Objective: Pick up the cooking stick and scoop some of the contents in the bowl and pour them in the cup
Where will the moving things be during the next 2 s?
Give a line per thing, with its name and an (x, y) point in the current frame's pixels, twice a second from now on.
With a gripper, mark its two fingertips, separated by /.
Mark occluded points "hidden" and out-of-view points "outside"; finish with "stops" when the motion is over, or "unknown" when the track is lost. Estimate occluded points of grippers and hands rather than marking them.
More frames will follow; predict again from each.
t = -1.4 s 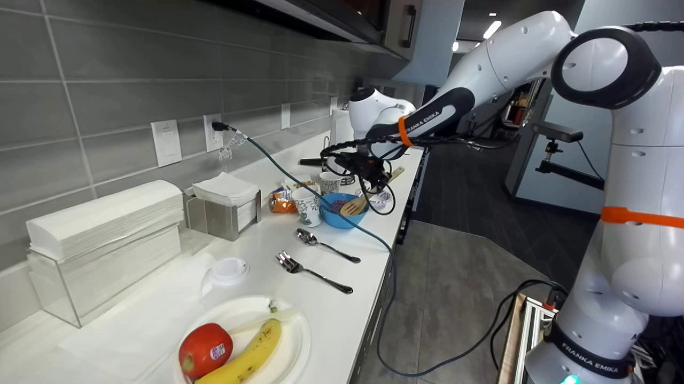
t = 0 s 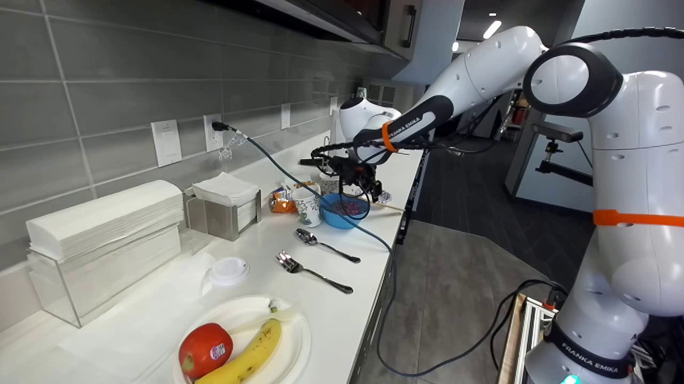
wooden slotted spatula: (379, 205) (429, 258) (468, 318) stops
gripper: (376, 200)/(367, 192) (375, 196)/(363, 184) (376, 196)/(364, 183) (380, 195)/(367, 184) (422, 162)/(410, 158)

